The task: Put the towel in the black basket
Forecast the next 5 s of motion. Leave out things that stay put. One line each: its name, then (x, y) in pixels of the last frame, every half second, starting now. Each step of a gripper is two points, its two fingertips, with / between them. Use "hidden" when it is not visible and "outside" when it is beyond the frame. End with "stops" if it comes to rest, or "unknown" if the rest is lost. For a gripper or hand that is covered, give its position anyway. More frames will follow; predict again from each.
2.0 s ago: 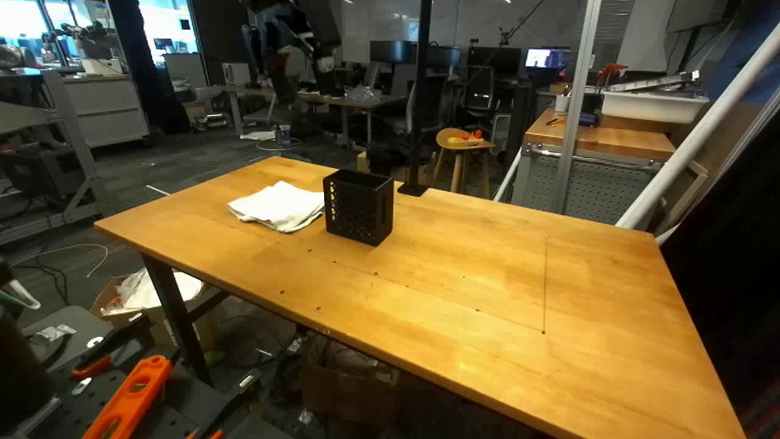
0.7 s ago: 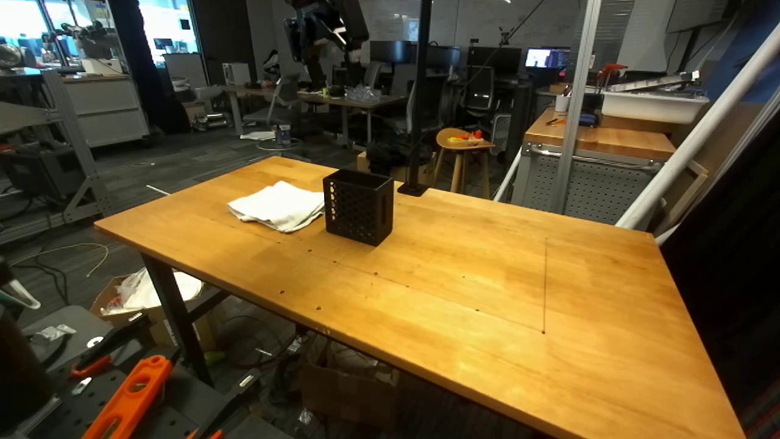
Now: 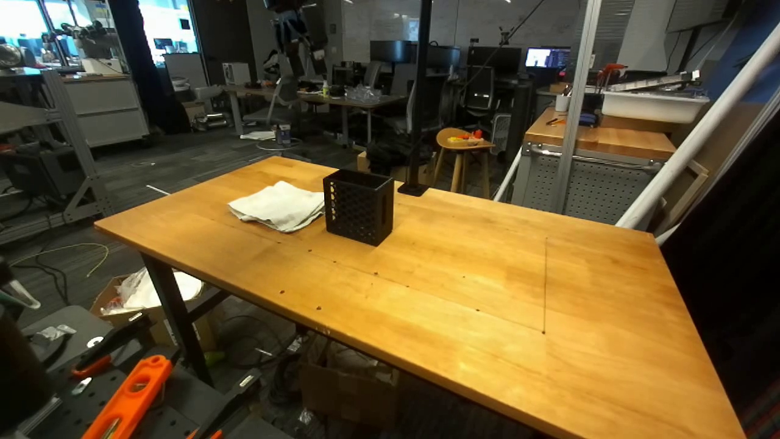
white towel: (278, 206) (278, 206) (278, 206) (278, 206) (278, 206) (278, 206) (278, 209) (279, 206) (279, 205) (286, 186) (296, 165)
gripper: (323, 73)/(303, 76) (298, 73)/(278, 73) (300, 94)/(276, 92) (291, 124)/(266, 119) (290, 148)/(264, 142) (290, 184)/(263, 178) (294, 213)/(266, 206) (287, 210)/(267, 205) (279, 201)/(274, 200) (282, 188)/(277, 187) (300, 153)/(295, 152)

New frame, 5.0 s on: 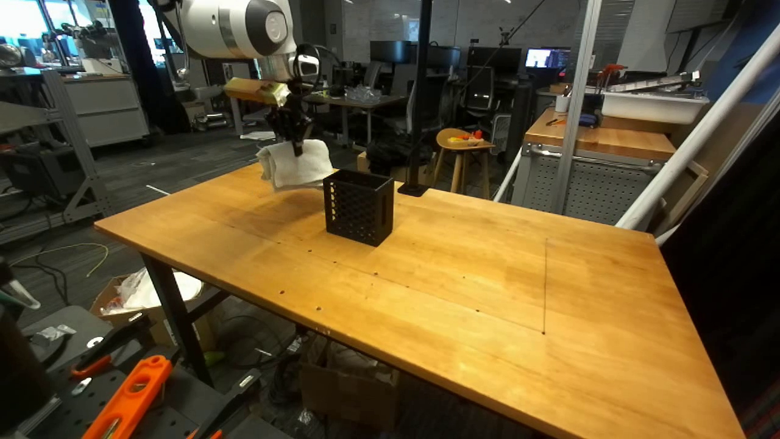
white towel: (296, 165) (335, 142) (367, 146) (365, 159) (360, 167) (361, 173) (361, 178) (360, 180) (366, 179) (374, 176) (375, 174)
black perforated basket: (358, 207) (358, 207) (358, 207) (358, 207) (358, 207) (358, 207) (358, 206) (358, 205) (364, 203) (372, 201) (373, 200)
gripper: (300, 153)/(295, 152) (340, 129)/(335, 129) (371, 133)/(366, 133) (367, 146)/(361, 146) (355, 163)/(350, 163) (361, 183)/(355, 182) (357, 191)/(351, 189) (356, 197)/(350, 196) (367, 192)/(359, 190) (379, 173)/(368, 171) (376, 155)/(370, 154)

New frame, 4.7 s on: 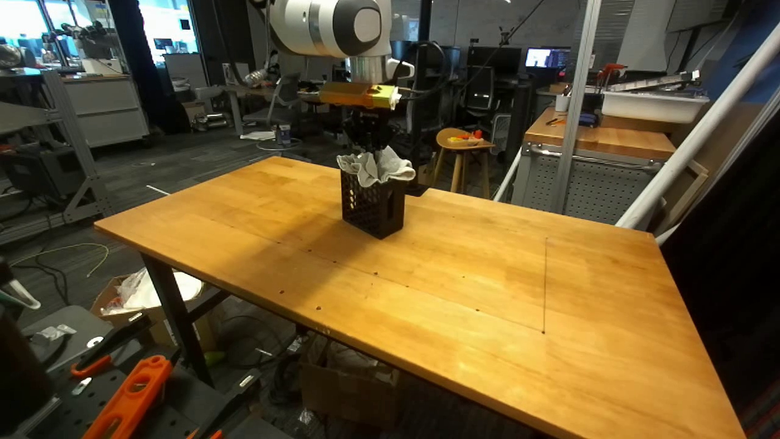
gripper: (376, 165)/(371, 164) (374, 146)/(369, 145) (373, 141)/(369, 141) (380, 166)/(376, 166) (374, 188)/(370, 188) (371, 189)/(367, 188) (374, 186)/(371, 185) (378, 156)/(374, 155) (373, 124)/(367, 124) (381, 126)/(356, 124) (380, 149)/(353, 146)

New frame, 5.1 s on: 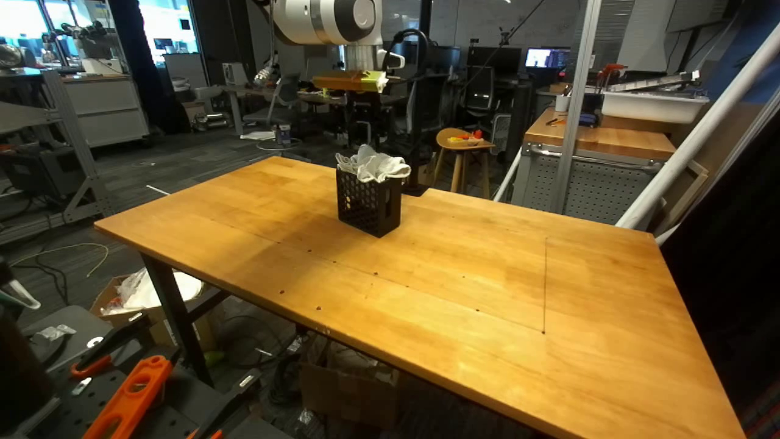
white towel: (372, 173) (372, 174) (368, 178) (364, 181) (361, 184) (361, 186) (358, 193) (357, 196) (364, 193) stops
gripper: (380, 152)/(354, 149) (375, 162)/(368, 162) (371, 165)/(368, 164) (364, 172)/(361, 171) (358, 181)/(355, 180) (357, 185)/(354, 184) (356, 192)/(352, 191) (352, 202)/(348, 201) (370, 182)/(359, 178) (384, 155)/(357, 150) (374, 142)/(368, 141)

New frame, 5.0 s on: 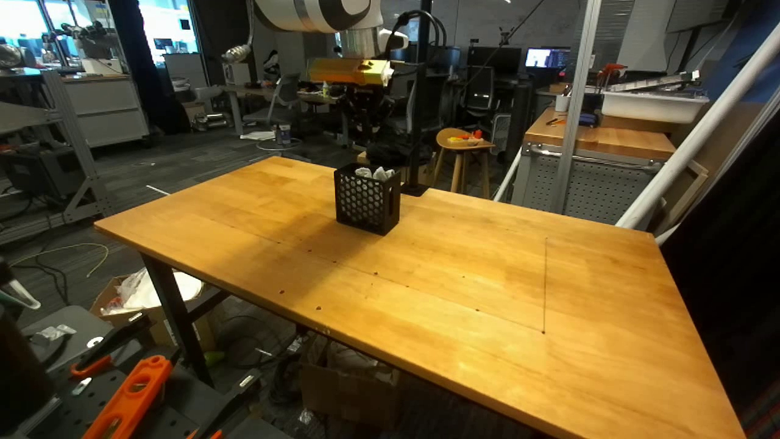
gripper: (374, 142)/(368, 141) (385, 157)/(381, 157) (381, 171)/(378, 170) (375, 179)/(371, 179) (370, 173)/(367, 173) (372, 182)/(368, 181) (373, 186)/(370, 185) (376, 188)/(373, 187) (379, 190)/(376, 190) (379, 175)/(375, 175) (390, 165)/(386, 165)

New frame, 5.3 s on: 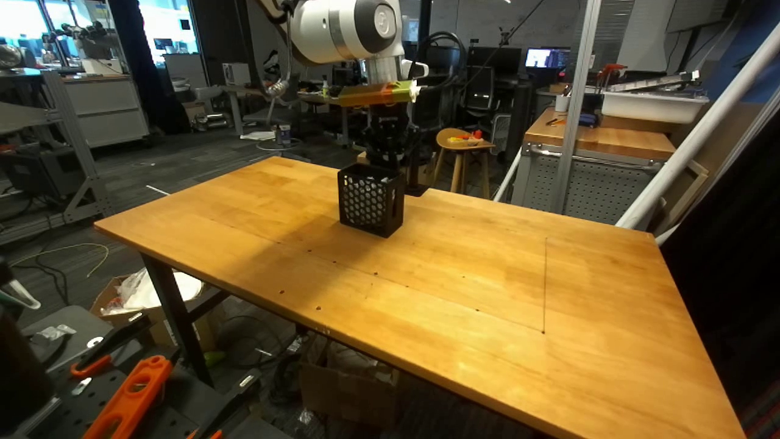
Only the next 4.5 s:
gripper: (399, 171)/(395, 171) (400, 175)/(396, 175) (398, 175)/(393, 175) (392, 174)/(387, 174) (386, 180)/(382, 180) (385, 196)/(381, 196) (384, 202)/(380, 201) (385, 198)/(382, 197) (382, 179)/(378, 179) (361, 176)/(357, 176)

